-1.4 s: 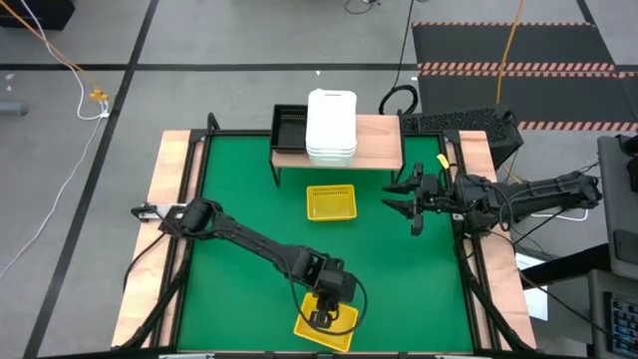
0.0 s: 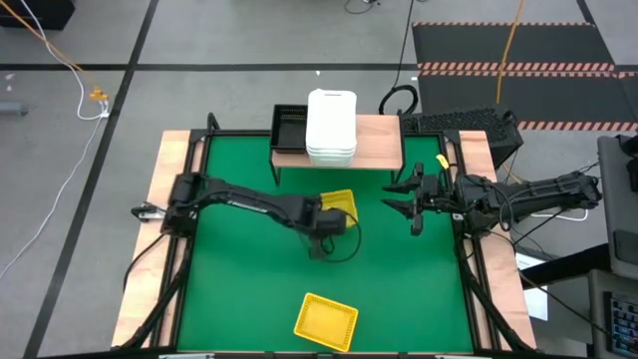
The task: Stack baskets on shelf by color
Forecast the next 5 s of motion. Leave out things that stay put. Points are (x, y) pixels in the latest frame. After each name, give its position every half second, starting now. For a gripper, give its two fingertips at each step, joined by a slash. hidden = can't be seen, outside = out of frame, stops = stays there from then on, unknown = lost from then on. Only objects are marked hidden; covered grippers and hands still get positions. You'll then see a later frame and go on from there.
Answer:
yellow plastic basket: (332, 210) (332, 249) (331, 288) (332, 310) (334, 304) stops
yellow plastic basket: (326, 322) (326, 320) (327, 318) (330, 313) (333, 306) stops
robot's left gripper: (324, 230)/(324, 230) (321, 315)/(321, 315) (314, 325)/(313, 327) (319, 313)/(317, 322) (325, 299)/(325, 308) (307, 279)/(304, 288) (316, 304)/(309, 309) (315, 296)/(307, 299) (301, 289)/(294, 291) (314, 293)/(306, 294) (317, 289)/(310, 290)
robot's right gripper: (382, 199)/(383, 189) (382, 199)/(383, 189) (383, 198)/(383, 188) (382, 199)/(383, 188) (378, 200)/(378, 190) (378, 201)/(378, 190) (378, 201)/(378, 191) (378, 201)/(378, 191) (378, 201)/(378, 190) (376, 224)/(375, 213) (403, 240)/(401, 227)

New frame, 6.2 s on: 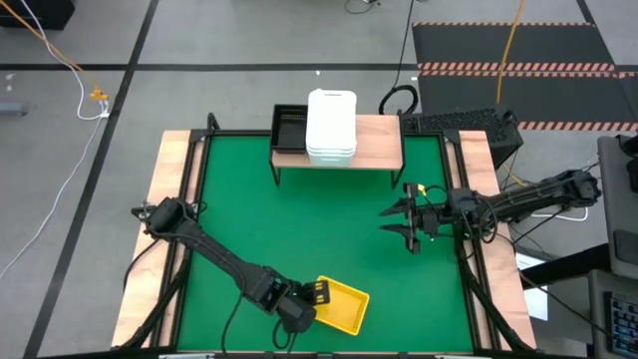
yellow plastic basket: (339, 305) (334, 302) (330, 299) (326, 298) (327, 299) (322, 298) (324, 285) (331, 273) (334, 268) stops
yellow plastic basket: (339, 307) (334, 304) (330, 301) (326, 300) (327, 301) (322, 300) (324, 287) (331, 275) (334, 270) stops
robot's left gripper: (317, 295)/(310, 296) (322, 293)/(314, 294) (327, 298)/(319, 298) (337, 265)/(336, 274) (295, 266)/(299, 274) (300, 273)/(304, 281) (318, 260)/(318, 262) (339, 234)/(340, 244) (342, 274)/(342, 290) (338, 285)/(339, 300) (334, 287)/(335, 300)
robot's right gripper: (380, 228)/(379, 216) (380, 228)/(379, 216) (380, 228)/(379, 216) (380, 228)/(379, 216) (383, 225)/(382, 213) (383, 225)/(383, 213) (383, 225)/(383, 212) (384, 224)/(384, 212) (384, 211)/(385, 199) (386, 210)/(387, 198) (392, 193)/(393, 182)

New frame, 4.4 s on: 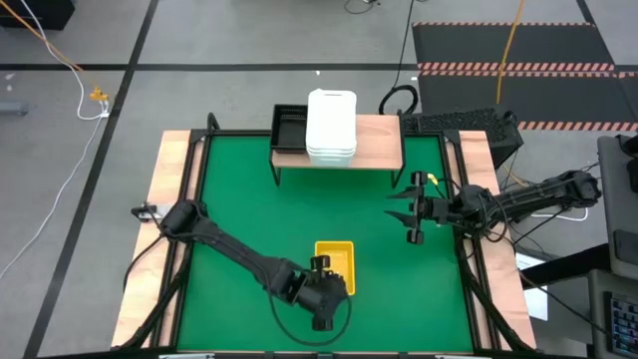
yellow plastic basket: (334, 268) (333, 268) (343, 244) (360, 204) (378, 151) (386, 112) (379, 118) (378, 119) (379, 125) (380, 131) (382, 134)
yellow plastic basket: (334, 270) (333, 270) (343, 246) (360, 206) (379, 153) (387, 114) (380, 120) (379, 121) (380, 127) (381, 133) (382, 136)
robot's left gripper: (341, 286)/(341, 301) (336, 286)/(337, 301) (332, 289)/(332, 290) (348, 252)/(348, 254) (380, 176)/(380, 177) (386, 129)/(386, 129) (386, 148)/(386, 149) (389, 141)/(389, 141) (402, 150)/(402, 151) (391, 153)/(391, 154) (384, 149)/(384, 154)
robot's right gripper: (386, 210)/(387, 198) (390, 199)/(392, 187) (388, 195)/(390, 189) (411, 184)/(411, 184) (422, 173)/(422, 173) stops

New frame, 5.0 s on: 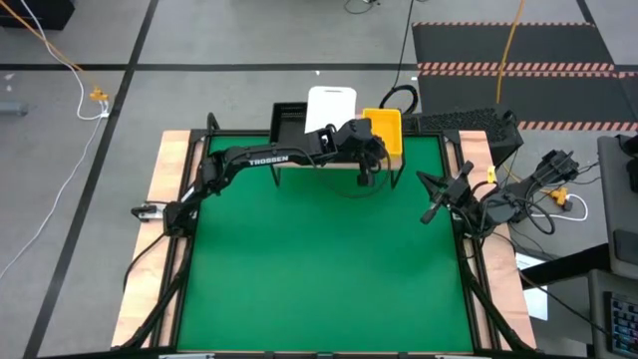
robot's left gripper: (384, 149)/(384, 154) (387, 153)/(387, 159) (375, 132)/(377, 148) (331, 178)/(333, 188) (282, 207)/(282, 208) (249, 200)/(249, 200) (246, 196)/(246, 196) (247, 197)/(247, 197) (252, 212)/(252, 212) (253, 204)/(253, 204) (254, 205)/(254, 206)
robot's right gripper: (418, 174)/(418, 174) (417, 174)/(417, 174) (414, 179)/(414, 179) (377, 211)/(377, 211) (372, 222)/(372, 222) (400, 211)/(400, 211) (393, 207)/(393, 207) (399, 204)/(399, 204) (398, 217)/(398, 217) (397, 208)/(397, 208) (403, 201)/(403, 201)

